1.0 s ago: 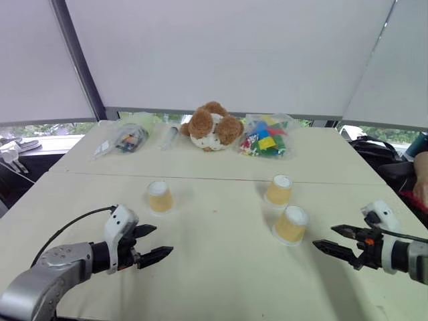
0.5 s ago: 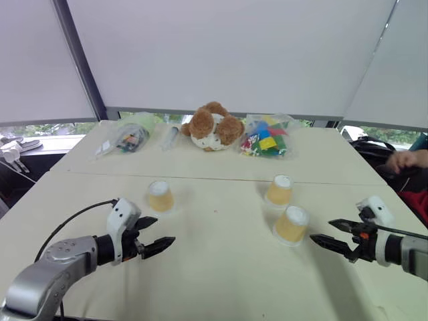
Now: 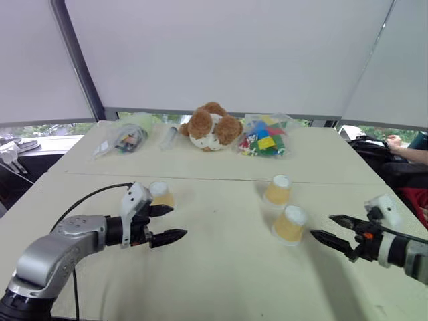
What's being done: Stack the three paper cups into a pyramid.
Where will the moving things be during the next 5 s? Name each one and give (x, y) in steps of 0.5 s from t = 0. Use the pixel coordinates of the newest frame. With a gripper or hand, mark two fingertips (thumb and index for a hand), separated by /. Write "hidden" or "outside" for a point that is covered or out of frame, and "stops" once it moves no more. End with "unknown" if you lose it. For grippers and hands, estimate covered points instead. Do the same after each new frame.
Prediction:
yellow paper cup: (291, 225) (291, 225) (289, 225) (254, 221) (231, 220) stops
yellow paper cup: (279, 191) (279, 191) (279, 191) (279, 191) (279, 191) (279, 191) (279, 191) (279, 191) (279, 191) (266, 215) (259, 223)
left gripper: (187, 231)/(174, 209) (193, 242)/(180, 217) (195, 241)/(181, 217) (189, 241)/(174, 218) (186, 245)/(171, 221) (189, 240)/(173, 216) (199, 218)/(182, 195) (197, 221)/(180, 199) (197, 221)/(180, 199) (194, 224)/(178, 201) (193, 225)/(177, 202)
right gripper: (310, 231)/(328, 217) (284, 223)/(301, 208) (282, 220)/(298, 209) (248, 217)/(261, 204) (224, 217)/(235, 201) (231, 212)/(243, 193) (267, 183)/(287, 172) (265, 181)/(286, 173) (268, 181)/(283, 174) (255, 208)/(264, 193) (246, 217)/(253, 201)
human hand: (387, 142)/(386, 139) (405, 161)/(401, 161) (402, 140)/(397, 141) (394, 142)/(390, 138) (400, 137)/(393, 131) (404, 144)/(395, 137) (411, 146)/(400, 141) (416, 148)/(402, 144) (397, 152)/(386, 156) (398, 156)/(391, 158) (415, 152)/(404, 149)

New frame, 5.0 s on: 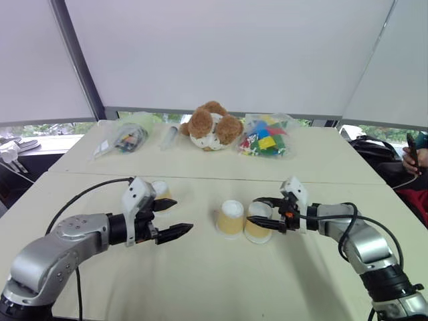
yellow paper cup: (160, 198) (160, 198) (160, 198) (160, 198) (164, 197) (168, 197) (169, 197) (165, 185) (223, 157) (254, 185) (257, 197)
left gripper: (193, 225)/(177, 202) (194, 226)/(178, 203) (188, 223)/(172, 202) (158, 191)/(138, 175) (164, 193)/(144, 178) (171, 195)/(152, 180) (179, 194)/(161, 179) (173, 180)/(158, 169) (229, 151)/(217, 137) (261, 181)/(253, 162) (264, 199)/(258, 174)
right gripper: (246, 217)/(253, 201) (245, 217)/(251, 199) (246, 217)/(257, 196) (257, 190)/(269, 169) (252, 211)/(261, 186) (248, 229)/(256, 202) (246, 230)/(254, 203) (250, 231)/(259, 205) (279, 202)/(293, 184) (292, 223)/(309, 203) (290, 221)/(308, 203)
human hand: (415, 152)/(404, 149) (418, 151)/(407, 147) (420, 152)/(409, 148) (420, 152)/(409, 148) (418, 152)/(407, 148) (417, 152)/(407, 148) (419, 152)/(408, 148) (422, 153)/(411, 148) (420, 150)/(408, 148) (409, 147)/(397, 147) (374, 139)/(360, 142)

